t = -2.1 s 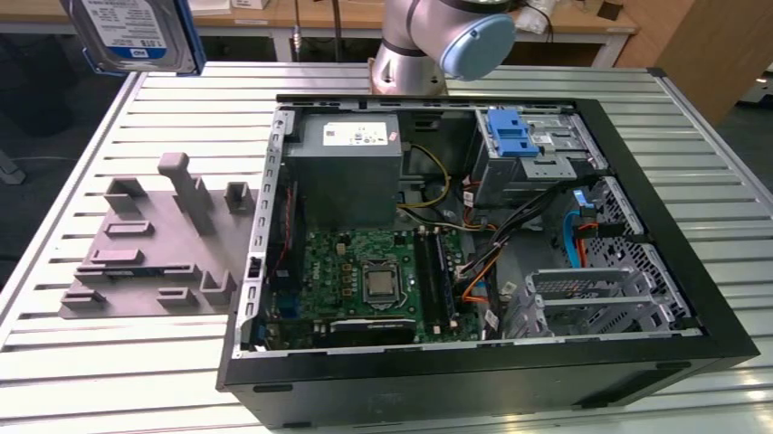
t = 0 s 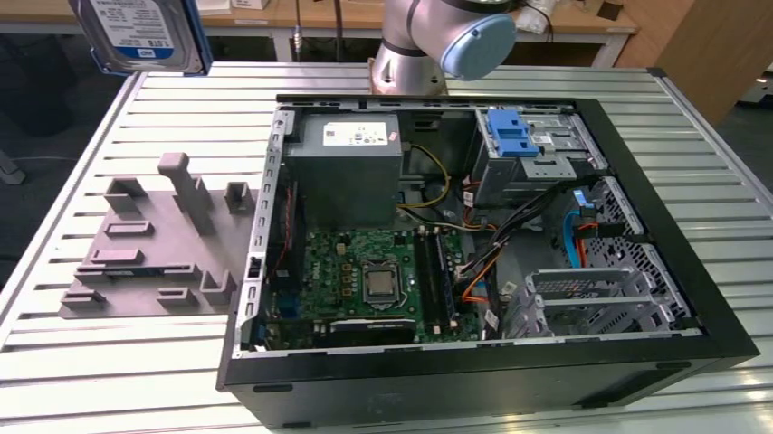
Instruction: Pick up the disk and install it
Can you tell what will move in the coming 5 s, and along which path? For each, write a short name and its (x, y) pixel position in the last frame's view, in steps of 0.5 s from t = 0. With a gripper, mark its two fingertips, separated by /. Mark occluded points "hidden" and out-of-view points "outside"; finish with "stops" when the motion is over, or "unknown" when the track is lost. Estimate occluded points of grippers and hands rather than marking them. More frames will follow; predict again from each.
hard disk in blue caddy: (132, 13) (134, 13) (135, 13) (137, 13) (139, 13) (141, 13) (143, 13) (146, 13) (149, 13) (154, 13) (160, 13)

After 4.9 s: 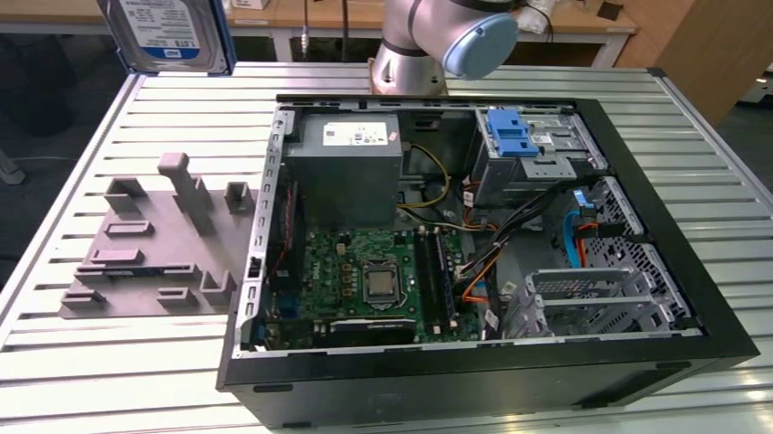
hard disk in blue caddy: (158, 13) (167, 14) (175, 15) (183, 16) (192, 17) (206, 17) (223, 17) (232, 19) (237, 22) (237, 26) (238, 30)

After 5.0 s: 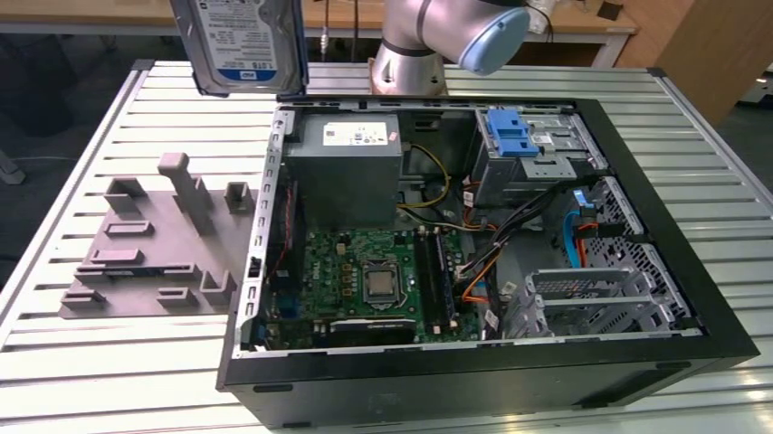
hard disk in blue caddy: (238, 30) (249, 30) (260, 30) (271, 30) (280, 30) (289, 30) (299, 30) (312, 30) (328, 30) (348, 30) (357, 37)

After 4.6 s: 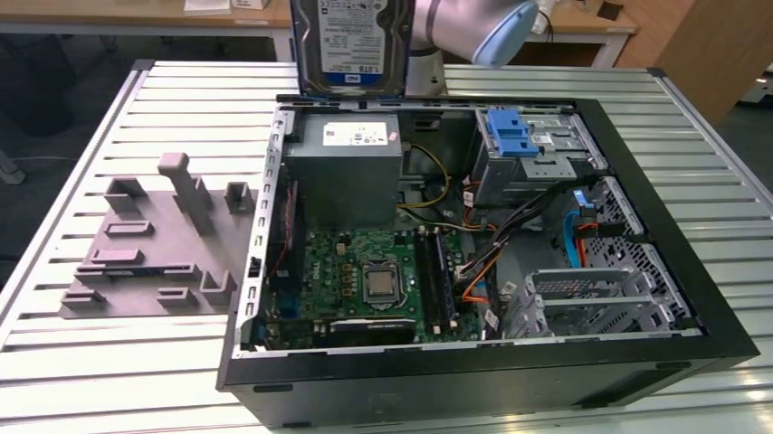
hard disk in blue caddy: (351, 30) (359, 39) (366, 47) (373, 55) (380, 64) (397, 66) (413, 68) (429, 70) stops
gripper: outside outside outside/(313, 8) (317, 5)/(314, 21) (337, 10)/(336, 26) (366, 15)/(366, 31) (388, 19)/(389, 35) stops

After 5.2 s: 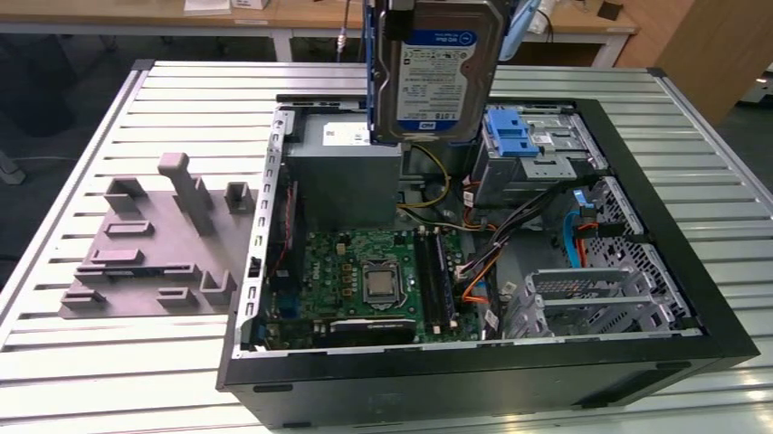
hard disk in blue caddy: (435, 70) (435, 73) (436, 77) (436, 80) (437, 82) (439, 83) (441, 84) (444, 85) (446, 88) stops
gripper: (393, 20)/(395, 37) (394, 27)/(396, 44) (394, 28)/(396, 46) (395, 29)/(396, 47) (395, 32)/(397, 50) (395, 33)/(397, 51) (401, 34)/(402, 52) (401, 35)/(403, 53) (402, 38)/(404, 57) (403, 40)/(405, 59) (408, 41)/(410, 60)

